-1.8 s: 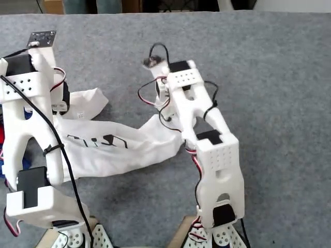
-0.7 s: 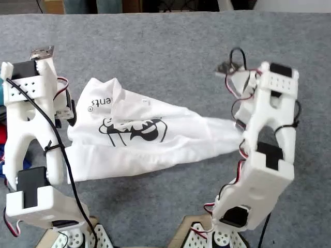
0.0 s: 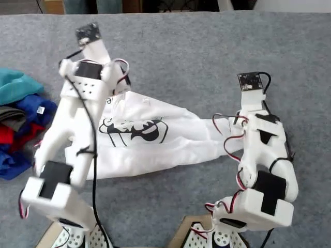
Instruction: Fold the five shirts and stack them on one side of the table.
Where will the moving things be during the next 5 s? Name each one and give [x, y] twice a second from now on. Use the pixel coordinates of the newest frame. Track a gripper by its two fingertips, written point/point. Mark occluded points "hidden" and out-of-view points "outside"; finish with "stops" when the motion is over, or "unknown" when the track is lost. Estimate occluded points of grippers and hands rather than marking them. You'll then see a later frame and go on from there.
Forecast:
white printed T-shirt: [139, 135] [139, 135] [138, 135] [138, 134] [138, 134] [138, 133] [136, 130] [127, 128] [122, 127] stops
left gripper: [127, 97]/[111, 101] [136, 104]/[122, 102] [128, 102]/[119, 101] [120, 104]/[113, 102] [120, 104]/[115, 103] [120, 95]/[117, 95] [114, 74]/[111, 74] [96, 69]/[93, 70] [68, 66]/[65, 68] [67, 66]/[64, 68] [64, 67]/[61, 68]
right gripper: [242, 134]/[246, 134] [242, 134]/[246, 134] [242, 134]/[246, 134] [242, 134]/[246, 134] [242, 134]/[246, 134] [241, 133]/[245, 133] [234, 125]/[238, 125] [195, 129]/[201, 128] [185, 136]/[197, 133] [231, 157]/[246, 160] [201, 137]/[215, 136]

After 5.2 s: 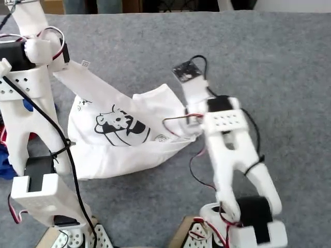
white printed T-shirt: [123, 127] [123, 130] [134, 149] [139, 157] [137, 158] [137, 158] [137, 158] [137, 158] [141, 142] [149, 117] [180, 110]
left gripper: [63, 67]/[60, 69] [63, 67]/[60, 69] [66, 112]/[63, 113] [67, 142]/[64, 144] [61, 149]/[58, 151] [57, 150]/[54, 151] [57, 150]/[54, 151] [57, 150]/[54, 151] [57, 119]/[53, 121] [56, 69]/[52, 70] [32, 67]/[26, 69]
right gripper: [189, 129]/[202, 126] [192, 148]/[201, 146] [217, 172]/[222, 172] [224, 172]/[232, 172] [200, 147]/[212, 148] [185, 134]/[196, 135] [186, 135]/[194, 136] [187, 137]/[193, 136] [208, 110]/[212, 108] [241, 65]/[246, 63] outside

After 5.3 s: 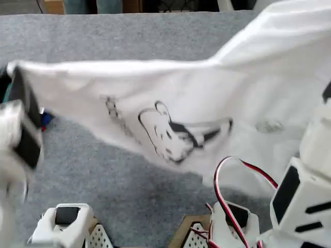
white printed T-shirt: [199, 106] [201, 112] [196, 114] [180, 107] [164, 100] [156, 103] [158, 119] [157, 129] [156, 131] [155, 133] [155, 134]
left gripper: [17, 66]/[11, 68] [23, 101]/[15, 103] [31, 110]/[24, 110] [45, 77]/[39, 78] [58, 45]/[53, 45] [70, 49]/[66, 49] [79, 102]/[75, 103] [81, 134]/[78, 134] [80, 144]/[76, 145] [78, 154]/[74, 155] [77, 156]/[70, 155]
right gripper: outside outside outside outside outside [214, 18]/[218, 17] [217, 51]/[221, 50] [221, 89]/[225, 88] [221, 125]/[225, 125] [222, 161]/[226, 161] [224, 169]/[228, 169]

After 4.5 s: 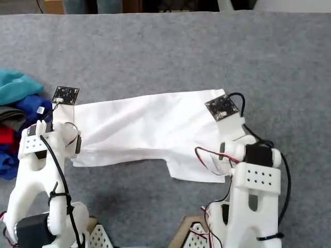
left gripper: [78, 154]/[74, 155] [77, 156]/[70, 155] [74, 157]/[58, 154] [69, 131]/[56, 132] [80, 143]/[72, 144] [80, 142]/[72, 143] [85, 124]/[77, 125] [84, 119]/[77, 121] [80, 125]/[74, 126] [77, 130]/[71, 132] [76, 132]/[71, 134]
right gripper: [222, 161]/[226, 161] [224, 169]/[228, 169] [224, 168]/[234, 170] [192, 150]/[203, 146] [181, 166]/[191, 161] [195, 150]/[201, 148] [209, 118]/[214, 116] [211, 119]/[215, 116] [205, 142]/[209, 136] [199, 166]/[203, 156] [196, 184]/[198, 170]

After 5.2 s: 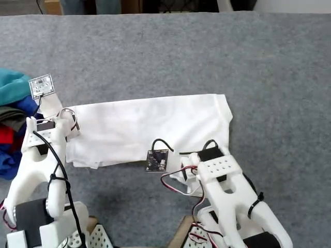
white printed T-shirt: [155, 135] [155, 135] [155, 135] [155, 134] [154, 133] [151, 131] [148, 129] stops
left gripper: [77, 133]/[71, 134] [77, 133]/[71, 134] [77, 133]/[71, 134] [77, 133]/[71, 134] [77, 133]/[72, 134] [79, 133]/[74, 135] [81, 133]/[76, 135] [81, 133]/[76, 135] [83, 127]/[71, 132] [80, 129]/[63, 133] [77, 134]/[62, 136]
right gripper: [194, 190]/[197, 176] [194, 189]/[197, 178] [194, 187]/[195, 179] [193, 185]/[194, 179] [191, 175]/[192, 171] [189, 153]/[190, 148] [187, 130]/[188, 126] [187, 112]/[190, 106] [213, 113]/[220, 110] [232, 126]/[239, 125] [242, 128]/[248, 129]

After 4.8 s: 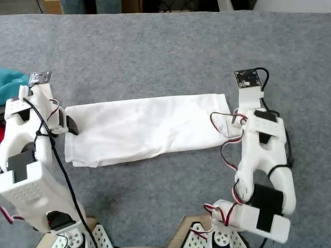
white printed T-shirt: [148, 128] [148, 129] [158, 127] [174, 124] [186, 122] [189, 121] stops
left gripper: [77, 134]/[58, 136] [76, 134]/[67, 135] [106, 124]/[101, 124] [156, 111]/[152, 110] [199, 112]/[195, 110] [217, 109]/[212, 108] [215, 86]/[202, 91] [146, 78]/[136, 79] [109, 92]/[105, 94] stops
right gripper: [236, 134]/[242, 134] [251, 120]/[257, 121] [275, 113]/[281, 114] [303, 112]/[308, 115] [318, 119]/[323, 123] [318, 119]/[323, 123] [306, 110]/[311, 113] [241, 102]/[247, 102] [184, 111]/[189, 109] [202, 130]/[206, 128] [234, 138]/[238, 138]

